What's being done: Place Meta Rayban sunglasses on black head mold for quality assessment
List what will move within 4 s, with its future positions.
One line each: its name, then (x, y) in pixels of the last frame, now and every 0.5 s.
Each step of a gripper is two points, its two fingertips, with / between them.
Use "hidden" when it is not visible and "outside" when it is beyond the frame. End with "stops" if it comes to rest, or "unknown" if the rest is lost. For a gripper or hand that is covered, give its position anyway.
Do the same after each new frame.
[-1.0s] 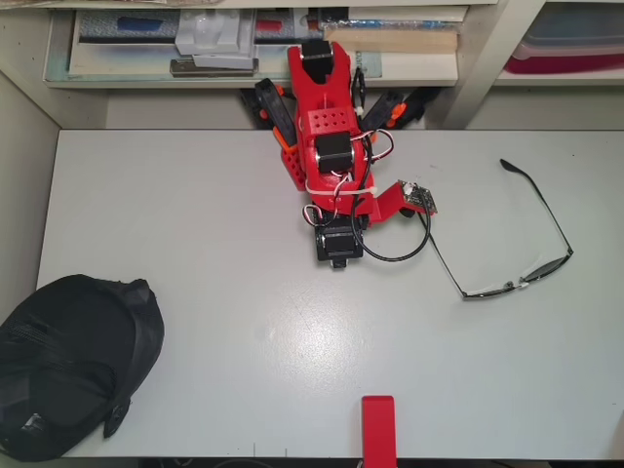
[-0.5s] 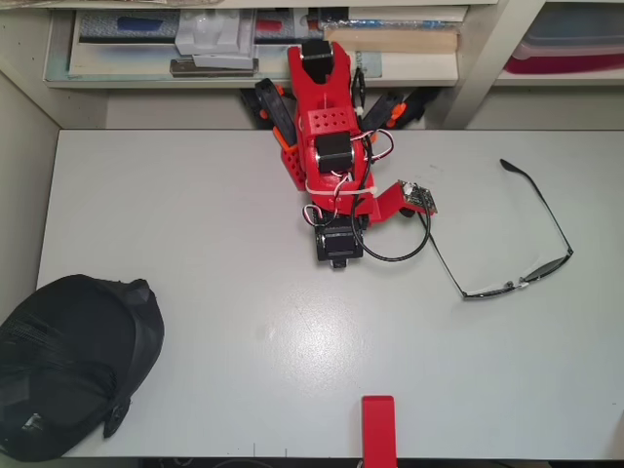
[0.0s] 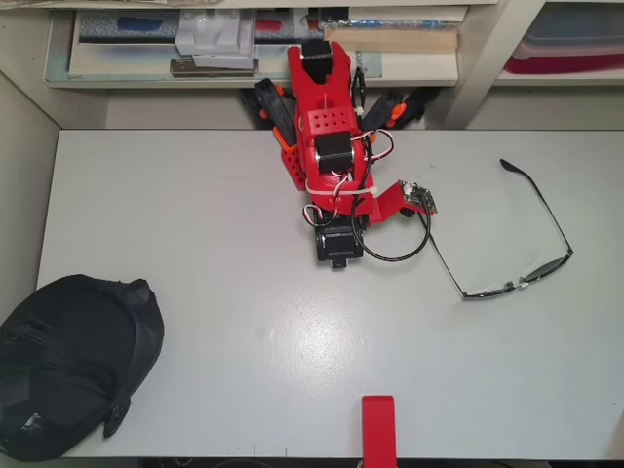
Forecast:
black robot gripper: (338, 267)/(338, 261) (338, 267)/(338, 261) (338, 267)/(338, 261) (338, 267)/(338, 261) (341, 267)/(341, 261) (348, 270)/(347, 264) (380, 280)/(376, 270) (449, 293)/(443, 271) (519, 306)/(509, 273)

